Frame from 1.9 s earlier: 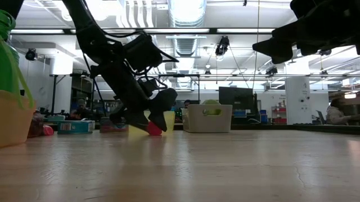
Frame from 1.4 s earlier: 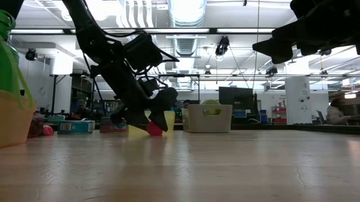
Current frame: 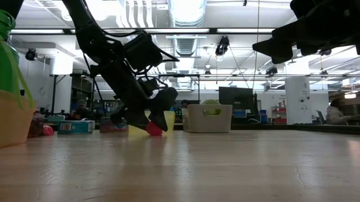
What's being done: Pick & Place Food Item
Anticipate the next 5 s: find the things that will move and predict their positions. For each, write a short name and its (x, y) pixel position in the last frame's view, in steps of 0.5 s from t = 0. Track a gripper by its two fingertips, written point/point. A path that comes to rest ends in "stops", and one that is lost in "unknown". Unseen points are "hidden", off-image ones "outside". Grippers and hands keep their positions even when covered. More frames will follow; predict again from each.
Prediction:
red toy strawberry: (155, 128) (155, 128) (156, 127) (164, 119) (176, 105) (188, 91) (196, 92) hidden hidden hidden hidden
robot's left gripper: (155, 134)/(166, 132) (155, 134)/(166, 132) (155, 134)/(166, 132) (167, 124)/(177, 122) (186, 100)/(195, 97) (192, 83)/(200, 80) (201, 94)/(209, 92) (198, 101)/(208, 98) (200, 102)/(210, 99) (181, 93)/(194, 86) (141, 69)/(157, 65)

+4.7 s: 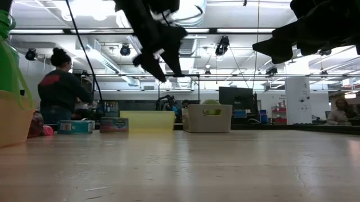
dark red wrapped food item: (30, 125) (30, 125) (30, 125) (30, 125) (30, 125) (30, 125) (29, 125) (27, 125) (25, 125) (22, 125) (20, 125)
robot's left gripper: (165, 83)/(180, 77) (126, 69)/(144, 66) (82, 74)/(100, 79) (60, 85)/(66, 93) (43, 102)/(46, 109) (42, 113)/(43, 119) (37, 126)/(38, 134) (43, 128)/(44, 136) (45, 130)/(47, 136) (37, 129)/(38, 135) (36, 130)/(38, 135)
robot's right gripper: (272, 34)/(253, 47) (272, 34)/(253, 47) (264, 39)/(250, 50) stops

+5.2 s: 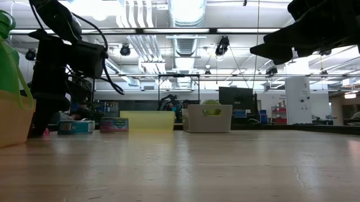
toy watermelon slice: (42, 131) (49, 131) (65, 131) (92, 129) (108, 131) (111, 131) (111, 131) (111, 131) (111, 131) (114, 131) (122, 131)
robot's left gripper: (37, 130)/(38, 135) (48, 125)/(50, 130) (63, 126)/(66, 129) (90, 126)/(95, 126) (106, 124)/(109, 123) (114, 121)/(116, 120) (109, 123)/(115, 120) (108, 129)/(115, 127) (107, 135)/(113, 137) (110, 135)/(113, 136) (110, 135)/(112, 136)

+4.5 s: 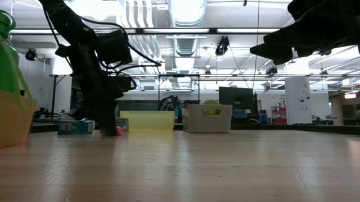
toy watermelon slice: (114, 131) (122, 131) (127, 131) (127, 131) (128, 131) (128, 131) (128, 131) (129, 131) (133, 128) (154, 110) (175, 88)
robot's left gripper: (110, 135)/(113, 136) (110, 135)/(112, 136) (115, 133)/(119, 133) (122, 129)/(126, 130) (125, 130)/(130, 132) (124, 135)/(130, 137) (125, 135)/(130, 137) (126, 135)/(130, 137) (131, 130)/(136, 131) (151, 116)/(156, 114) (175, 82)/(183, 77)

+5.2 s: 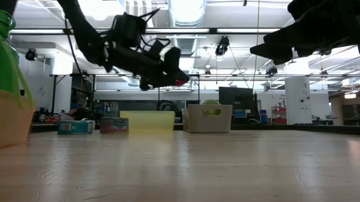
toy watermelon slice: (181, 81) (191, 94) (199, 105) (202, 108) (208, 111) (211, 112) stops
robot's left gripper: (180, 83)/(189, 78) (201, 97)/(210, 95) (197, 106)/(206, 105) (197, 107)/(209, 104) (193, 102)/(206, 99) (172, 89)/(184, 86) (123, 90)/(135, 86) (89, 86)/(103, 79) (75, 87)/(84, 83) (42, 97)/(63, 96) (22, 102)/(46, 103)

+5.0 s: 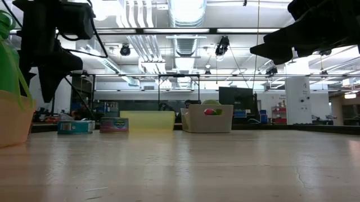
dark red wrapped food item: hidden hidden (26, 125) (71, 124) (70, 125) (70, 125) (75, 125) (106, 114) (141, 96) (177, 79) (198, 79)
robot's left gripper: (22, 102)/(46, 103) (14, 107)/(42, 111) (30, 114)/(60, 115) (66, 106)/(88, 102) (55, 117)/(78, 119) (67, 130)/(86, 134) (74, 133)/(87, 136) (107, 123)/(120, 121) (168, 75)/(179, 69) (186, 70)/(195, 62) (207, 79)/(217, 71)

